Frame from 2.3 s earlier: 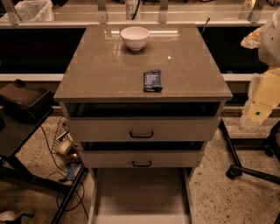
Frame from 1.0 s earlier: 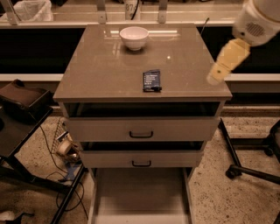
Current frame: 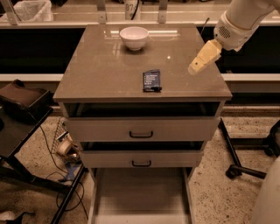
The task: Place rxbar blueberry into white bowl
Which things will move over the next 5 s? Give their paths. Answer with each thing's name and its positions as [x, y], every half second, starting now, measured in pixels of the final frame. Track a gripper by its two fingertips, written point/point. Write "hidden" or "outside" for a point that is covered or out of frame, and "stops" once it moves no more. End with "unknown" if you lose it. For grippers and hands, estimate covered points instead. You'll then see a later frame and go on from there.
robot gripper: [191, 73]/[237, 50] [173, 68]/[222, 51] [163, 68]/[213, 53] [154, 68]/[207, 53] [149, 70]/[203, 54] [146, 72]/[201, 54] [142, 74]/[197, 59] [140, 74]/[196, 62] [135, 75]/[191, 66] [135, 79]/[189, 75] [139, 84]/[189, 82]

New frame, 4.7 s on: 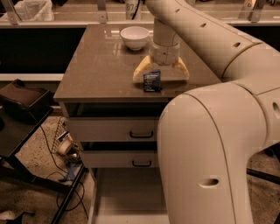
dark blue rxbar blueberry bar: [152, 81] [152, 81] [162, 79] [169, 74] [165, 65] [160, 56] [149, 38] [146, 32] [142, 28] [139, 18] [137, 18]
robot gripper: [134, 80]/[188, 79] [140, 84]/[189, 82] [153, 84]/[185, 82] [162, 80]/[180, 78] [157, 71]/[175, 69] [152, 62]/[171, 60] [143, 42]/[161, 40] [140, 37]/[158, 35] [136, 33]/[154, 31] [133, 23]/[148, 22] [131, 22]/[146, 21]

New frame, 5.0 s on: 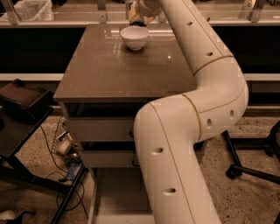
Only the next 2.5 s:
dark blue rxbar blueberry bar: [137, 18] [136, 19] [132, 21] [131, 23] [131, 24] [135, 31]
robot gripper: [131, 22]/[146, 21] [129, 23]/[144, 22] [125, 24]/[140, 24] [124, 25]/[139, 25] [124, 26]/[139, 25] [115, 25]/[150, 26]

